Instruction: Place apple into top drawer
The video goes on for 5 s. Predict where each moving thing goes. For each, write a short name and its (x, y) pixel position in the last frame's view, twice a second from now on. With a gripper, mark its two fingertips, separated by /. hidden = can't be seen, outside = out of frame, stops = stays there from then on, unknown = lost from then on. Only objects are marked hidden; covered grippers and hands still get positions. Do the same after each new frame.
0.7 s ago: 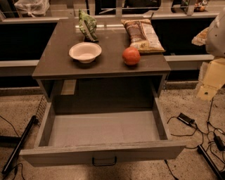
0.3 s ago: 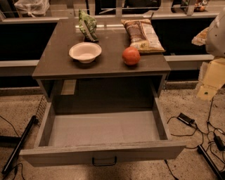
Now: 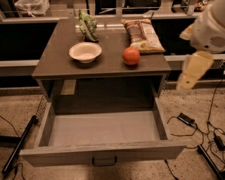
red apple: (131, 56) (131, 56) (131, 56) (131, 56) (131, 56) (130, 56) (128, 58) (128, 63) (129, 73) (129, 84) (126, 97)
robot gripper with cream fingers: (183, 90)/(180, 36) (154, 74)/(158, 31) (137, 68)/(146, 32) (125, 66)/(139, 36) (119, 64)/(133, 39) (120, 64)/(128, 47) (121, 67)/(127, 52) (122, 73)/(127, 57) (124, 85)/(128, 67) (124, 97)/(128, 77) (123, 110)/(124, 89)

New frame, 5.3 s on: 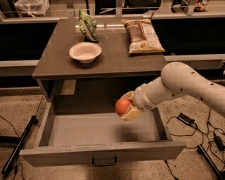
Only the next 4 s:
red apple: (124, 107) (122, 112) (121, 116) (120, 119) (119, 121) (120, 123) (120, 125) (119, 127) (117, 126)
robot gripper with cream fingers: (122, 118)/(121, 98) (120, 124)/(118, 103) (120, 128)/(116, 107) (120, 131)/(115, 110) (120, 132)/(113, 112) (121, 133)/(115, 114) (125, 136)/(114, 112) (130, 140)/(113, 108) (132, 141)/(114, 104)

